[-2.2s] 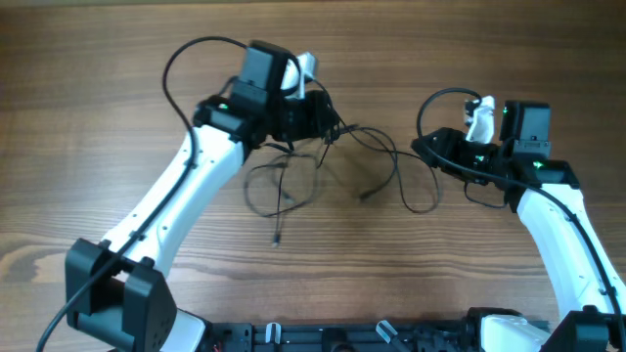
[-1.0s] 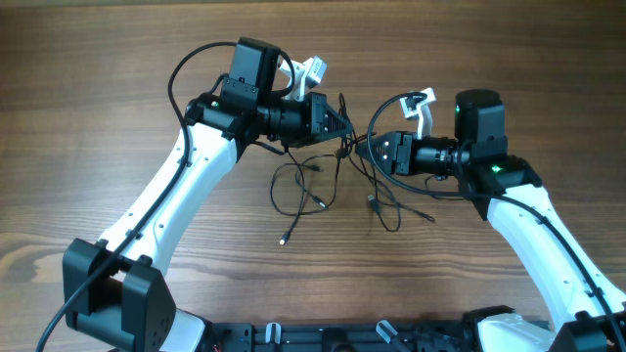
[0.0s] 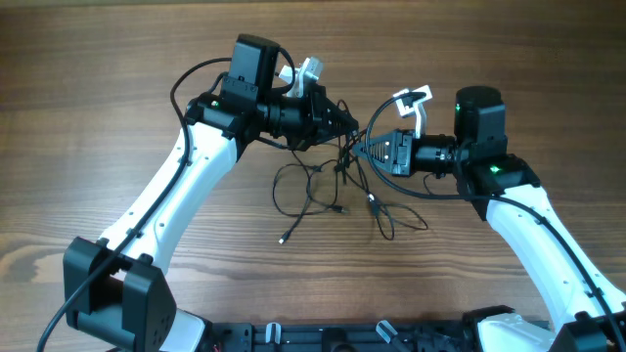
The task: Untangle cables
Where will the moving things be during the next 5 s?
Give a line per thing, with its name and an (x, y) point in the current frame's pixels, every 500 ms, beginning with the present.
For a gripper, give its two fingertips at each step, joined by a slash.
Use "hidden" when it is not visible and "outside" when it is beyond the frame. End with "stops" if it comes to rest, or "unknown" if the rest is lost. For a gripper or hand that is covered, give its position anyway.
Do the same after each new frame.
thicker black USB cable: (360, 171) (360, 174) (360, 174) (367, 176) (374, 178) (361, 164) (368, 170) (377, 176) stops
long thin black cable: (323, 174) (323, 180) (323, 181) (330, 181) (337, 181) (329, 174) (326, 171) (328, 171) (328, 172) (328, 174) (325, 177)
short thin black cable: (352, 186) (351, 190) (350, 191) (351, 191) (352, 191) (340, 192) (334, 195) stops
robot's left gripper: (357, 127)/(357, 127) (342, 145)/(358, 132) (336, 158)/(351, 151) (354, 166)/(369, 165) (355, 164)/(360, 163) (299, 147)/(301, 147) (285, 147)/(287, 147) (301, 146)/(314, 144) (309, 150)/(323, 148) stops
robot's right gripper: (355, 148)/(356, 148) (356, 148)/(356, 148) (357, 145)/(357, 145) (356, 129)/(356, 129) (353, 126)/(353, 126) (360, 119)/(360, 119) (430, 166)/(436, 172) (411, 145)/(425, 158) (398, 146)/(404, 153) (395, 148)/(401, 156) (400, 141)/(403, 147)

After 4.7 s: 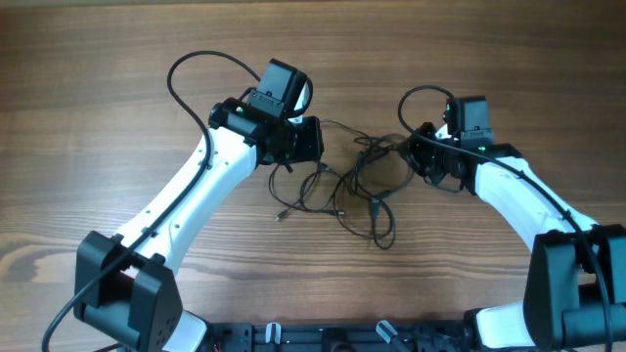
thicker black USB cable: (378, 176) (374, 180) (370, 183) (370, 185) (370, 186) (370, 182) (382, 171) (408, 156) (417, 138) (427, 120) (441, 77)
long thin black cable: (328, 174) (323, 179) (319, 185) (321, 188) (323, 190) (317, 192) (317, 189) (297, 161) (314, 161) (331, 161) (357, 165)
short thin black cable: (336, 196) (337, 198) (337, 200) (341, 202) (342, 203) (340, 201) (333, 188) (313, 167) (314, 168) (315, 170) (343, 177)
robot's left gripper: (309, 150)/(323, 148) (309, 150)/(323, 148) (311, 153)/(330, 151) (337, 181)/(360, 182) (342, 171)/(355, 172) (322, 165)/(322, 165) (271, 158)/(271, 158) (211, 145)/(212, 145) (179, 122)/(179, 122) (263, 127)/(263, 126) (303, 154)/(303, 154)
robot's right gripper: (399, 147)/(403, 152) (392, 142)/(395, 148) (376, 148)/(376, 149) (367, 148)/(367, 148) (365, 149)/(365, 149) (367, 152)/(368, 152) (434, 168)/(434, 169) (505, 160)/(505, 160) (551, 134)/(552, 134) (501, 76)/(501, 76) outside

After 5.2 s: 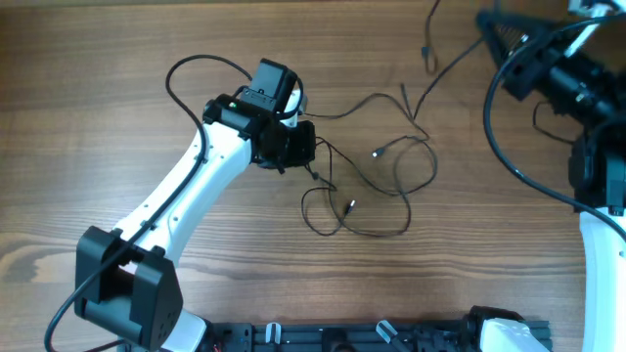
thicker black USB cable: (448, 54) (445, 93) (499, 20) (549, 126) (549, 153) (557, 159) (556, 156) (556, 156) (556, 156) (556, 156) (552, 151)
robot's right gripper: (480, 17)/(480, 16) (492, 50)/(492, 51) outside outside (608, 136)/outside (568, 131)/(598, 173) (556, 126)/(585, 167) (529, 141)/(537, 150) (551, 166)/(567, 180) (543, 174)/(558, 188) (589, 116)/(601, 146)

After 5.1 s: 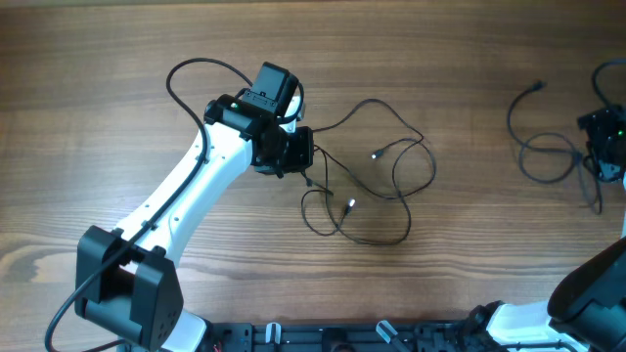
thicker black USB cable: (552, 150) (547, 151) (542, 151) (537, 150) (539, 150) (541, 151) (541, 151) (541, 151) (541, 151) (541, 151) hidden
long thin black cable: (370, 172) (370, 172) (370, 172) (370, 172) (370, 172) (370, 172) (361, 171) (335, 169) (331, 168) (327, 168) (344, 141)
short thin black cable: (362, 181) (362, 181) (362, 181) (362, 181) (362, 181) (362, 181) (352, 182) (320, 181) (315, 181) (315, 181) (308, 172)
robot's left gripper: (308, 164)/(308, 164) (308, 163)/(308, 163) (308, 163)/(308, 163) (307, 164)/(308, 164) (307, 166)/(307, 166) (308, 163)/(308, 163) (290, 164)/(291, 164) (250, 157)/(252, 156) (250, 157)/(252, 156) (250, 156)/(253, 156) (237, 174)/(255, 168)
robot's right gripper: (587, 120)/(598, 150) (561, 168)/(580, 196) (531, 128)/(535, 142) (537, 170)/(556, 212) (571, 104)/(596, 141) (528, 102)/(550, 125) (398, 148)/(433, 152) (380, 151)/(409, 159) (365, 149)/(380, 156) (366, 147)/(366, 147) (389, 52)/(390, 52)

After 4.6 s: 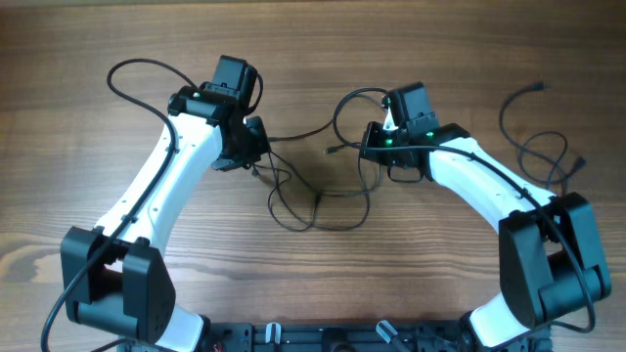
long thin black cable: (327, 168) (348, 134) (378, 151) (409, 180) (440, 150) (481, 100) (524, 102) (548, 127) stops
short thin black cable: (315, 181) (307, 170) (308, 172) (312, 177) (313, 174) (313, 169) stops
robot's left gripper: (250, 157)/(253, 156) (234, 174)/(257, 167) (233, 173)/(261, 165) (244, 169)/(254, 166) (249, 167)/(250, 166) stops
robot's right gripper: (363, 146)/(364, 146) (393, 31)/(394, 31) (402, 49)/(402, 49) (520, 129)/(521, 129) (450, 102)/(450, 102) outside outside (594, 80)/(598, 90) (536, 104)/(561, 135) (555, 87)/(583, 114) (522, 145)/(547, 169)

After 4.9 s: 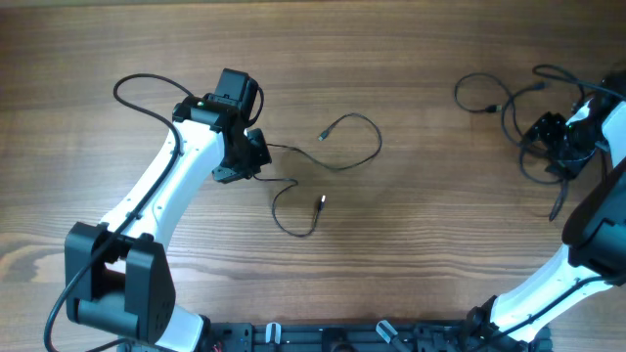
short thin black cable: (313, 168) (313, 168) (327, 171) (356, 176) (353, 182) (349, 181) (448, 97) (570, 122) (577, 122) stops
robot's left gripper: (253, 170)/(253, 170) (253, 170)/(253, 170) (294, 156)/(295, 156) (266, 167)/(278, 165) (206, 172)/(233, 154) (185, 179)/(210, 160) (186, 179)/(210, 161) (187, 180)/(214, 159) (224, 146)/(263, 136) (201, 191)/(243, 178) (198, 200)/(243, 183)
robot's right gripper: (522, 143)/(547, 167) (499, 111)/(515, 136) (454, 91)/(488, 106) (370, 125)/(407, 123) (312, 171)/(347, 152) (338, 158)/(338, 158) (518, 8)/(518, 8) (559, 57)/(602, 83) (416, 74)/(460, 77) (406, 147)/(451, 152) (421, 166)/(469, 164)

